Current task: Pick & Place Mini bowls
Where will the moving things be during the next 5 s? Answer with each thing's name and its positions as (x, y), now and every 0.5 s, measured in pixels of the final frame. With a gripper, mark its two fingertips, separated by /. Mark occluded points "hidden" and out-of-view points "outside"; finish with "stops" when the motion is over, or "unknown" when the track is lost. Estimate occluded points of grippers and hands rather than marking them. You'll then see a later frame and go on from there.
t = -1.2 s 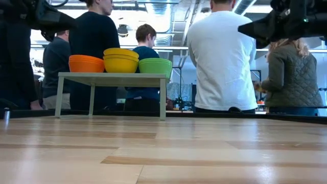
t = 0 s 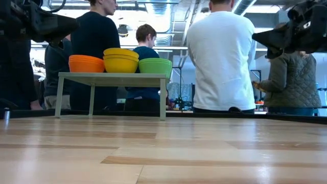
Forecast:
robot's right gripper: (252, 36)/(252, 36) (252, 53)/(252, 53) stops

